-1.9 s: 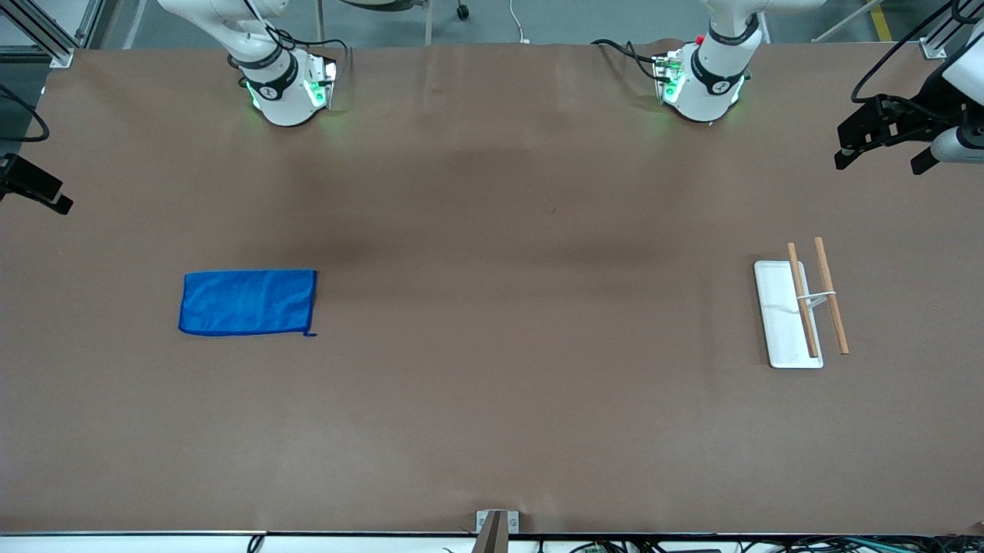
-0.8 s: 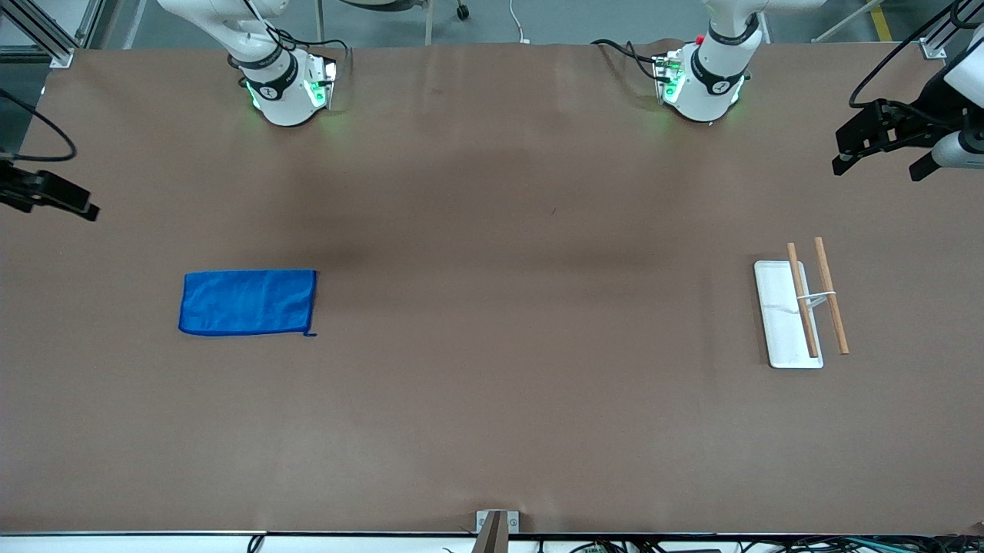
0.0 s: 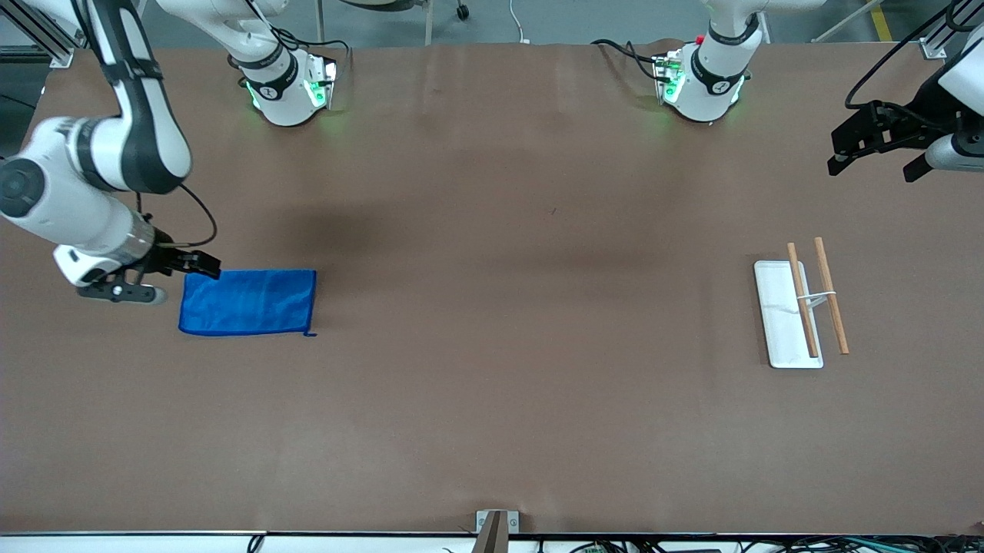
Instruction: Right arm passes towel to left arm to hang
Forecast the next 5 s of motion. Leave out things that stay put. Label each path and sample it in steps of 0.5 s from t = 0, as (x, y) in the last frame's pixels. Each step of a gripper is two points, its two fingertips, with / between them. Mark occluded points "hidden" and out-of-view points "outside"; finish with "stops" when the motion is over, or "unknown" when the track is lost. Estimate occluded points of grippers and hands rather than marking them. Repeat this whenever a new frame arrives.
blue towel: (248, 303) (248, 303) (248, 303) (247, 302) (246, 301) (246, 300) (268, 298) (324, 291) (411, 270) (497, 232) (544, 194)
robot's left gripper: (832, 170)/(901, 176) (829, 171)/(897, 177) (830, 172)/(899, 178) (832, 173)/(901, 178) (832, 173)/(901, 178) (829, 172)/(898, 178) (829, 172)/(897, 178) (806, 167)/(869, 178) (733, 153)/(773, 178) (671, 148)/(685, 171) (633, 169)/(633, 187)
robot's right gripper: (172, 271)/(216, 274) (204, 287)/(243, 289) (216, 290)/(254, 292) (224, 289)/(260, 290) (234, 292)/(249, 292) (240, 288)/(242, 288) (253, 284)/(255, 284) (311, 280)/(313, 280) (405, 257)/(406, 257) (496, 216)/(497, 216) (543, 177)/(544, 177)

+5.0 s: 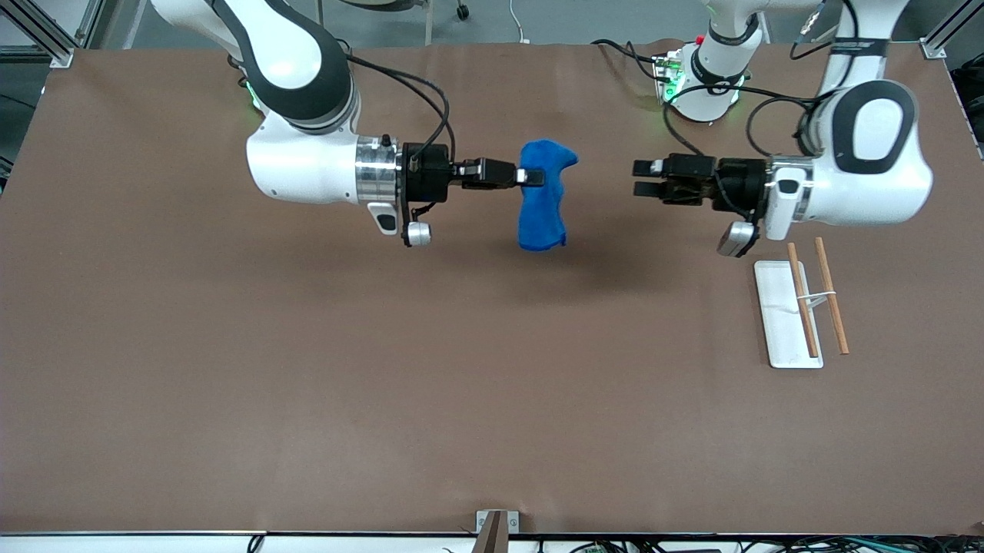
blue towel: (543, 195) (561, 179) (566, 175) (567, 175) (566, 180) (566, 207) (603, 262) (704, 280) (806, 291) (842, 294) (831, 298)
robot's left gripper: (634, 168)/(635, 186) (595, 184)/(591, 202) (575, 185)/(570, 204) (583, 195)/(577, 206) (583, 205)/(583, 205) (586, 206)/(585, 207) (629, 231)/(629, 232) (738, 256)/(738, 256) (887, 260)/(888, 260) (927, 286)/(928, 286) (916, 290)/(920, 291)
robot's right gripper: (542, 178)/(542, 178) (561, 161)/(561, 160) (567, 154)/(567, 154) (567, 154)/(568, 153) (568, 154)/(568, 153) (536, 189)/(543, 184) (410, 252)/(439, 245) (205, 286)/(249, 288) (85, 247)/(141, 254) outside/(41, 198) outside/(54, 214)

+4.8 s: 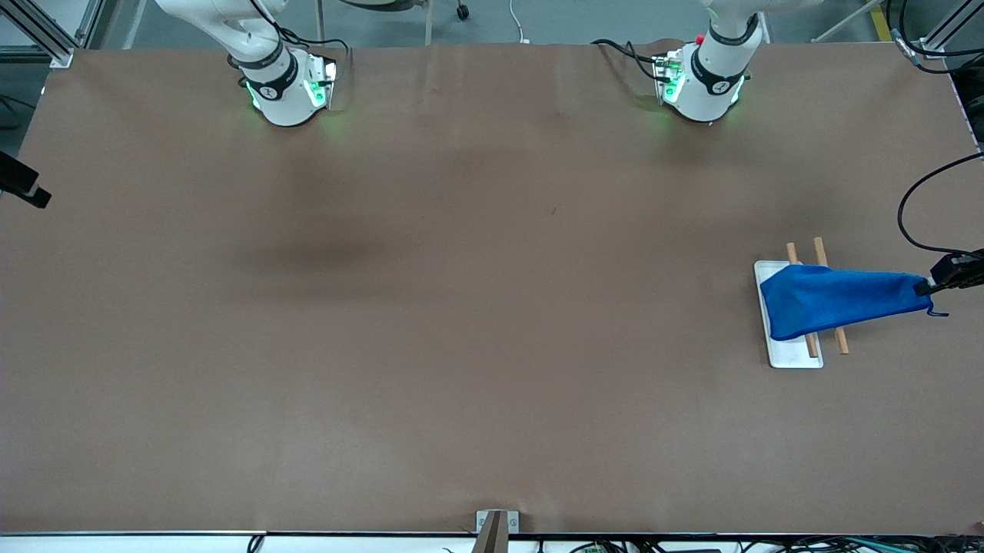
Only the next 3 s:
blue towel: (838, 298) (824, 299) (809, 299) stops
robot's left gripper: (917, 292)/(919, 292) (914, 284)/(931, 288) (909, 278)/(948, 287) (879, 265)/(936, 271) (853, 190)/(922, 192) (870, 159)/(942, 160) (854, 168)/(923, 170)

